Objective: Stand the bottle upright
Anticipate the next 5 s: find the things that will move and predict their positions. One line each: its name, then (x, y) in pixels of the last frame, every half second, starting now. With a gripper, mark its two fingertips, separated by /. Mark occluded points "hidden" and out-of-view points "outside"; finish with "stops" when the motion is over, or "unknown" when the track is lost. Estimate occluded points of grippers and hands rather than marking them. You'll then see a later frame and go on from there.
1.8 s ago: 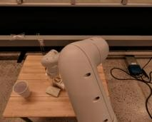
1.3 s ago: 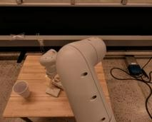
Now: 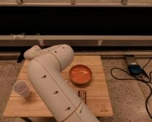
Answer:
small white labeled bottle: (59, 82) (59, 82) (59, 82) (59, 82) (59, 82) (59, 82) (58, 79) (58, 77) (58, 75) (59, 72) hidden
robot's right gripper: (44, 85)/(51, 74) (45, 85)/(52, 74) (45, 85)/(51, 74) (45, 86)/(51, 74) (46, 86)/(52, 74) (48, 83)/(51, 76) (49, 80)/(50, 78) (49, 77)/(49, 76) (49, 74)/(49, 73) (49, 71)/(50, 70) (49, 64)/(50, 64)

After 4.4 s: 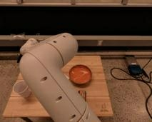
small white labeled bottle: (59, 72) hidden (58, 66) (57, 65) (55, 64) (55, 65) (55, 65) (55, 63) (54, 61) (54, 60) (53, 62)
robot's right gripper: (49, 71)/(50, 70) (50, 66)/(50, 65) (48, 60)/(49, 59) (46, 58)/(47, 57) (45, 58)/(46, 57) (45, 58)/(46, 57) (45, 58)/(46, 57) (46, 57)/(47, 56) (46, 54)/(47, 53) (47, 53)/(47, 52) (47, 55)/(48, 54)

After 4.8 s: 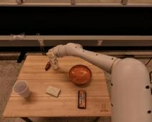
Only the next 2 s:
small white labeled bottle: (54, 62) (53, 63) (52, 65) stops
robot's right gripper: (47, 54)/(48, 53) (46, 57)/(48, 54) (43, 61)/(50, 52) (43, 62)/(51, 51) (43, 61)/(52, 51)

